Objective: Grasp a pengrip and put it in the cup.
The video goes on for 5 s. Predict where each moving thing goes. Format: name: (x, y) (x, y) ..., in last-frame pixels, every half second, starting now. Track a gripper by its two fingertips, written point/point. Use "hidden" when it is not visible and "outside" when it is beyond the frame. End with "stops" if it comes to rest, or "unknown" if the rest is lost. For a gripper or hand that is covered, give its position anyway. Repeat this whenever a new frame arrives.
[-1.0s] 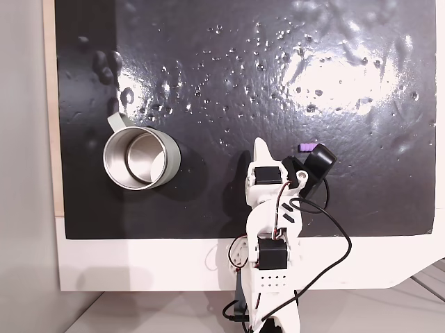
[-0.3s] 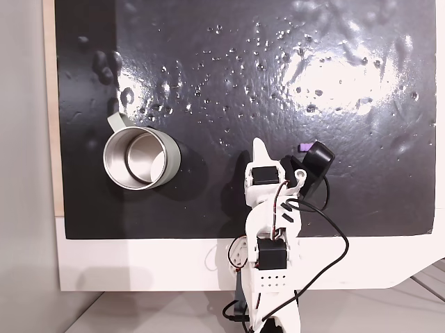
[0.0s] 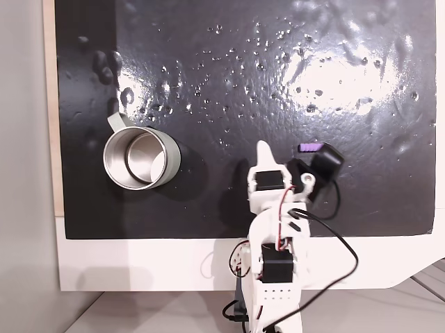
purple pen grip: (311, 148) (311, 148) (311, 148) (311, 148) (311, 148) (313, 150) (323, 139) (294, 130) hidden hidden hidden
gripper: (271, 145)/(271, 145) (328, 156)/(331, 147) (345, 156)/(347, 129) (341, 154)/(342, 129) (322, 156)/(319, 133) (318, 156)/(318, 154) (329, 140)/(329, 138) (300, 132)/(299, 131) (193, 141)/(193, 140) (147, 158)/(145, 156) (147, 158)/(119, 133)

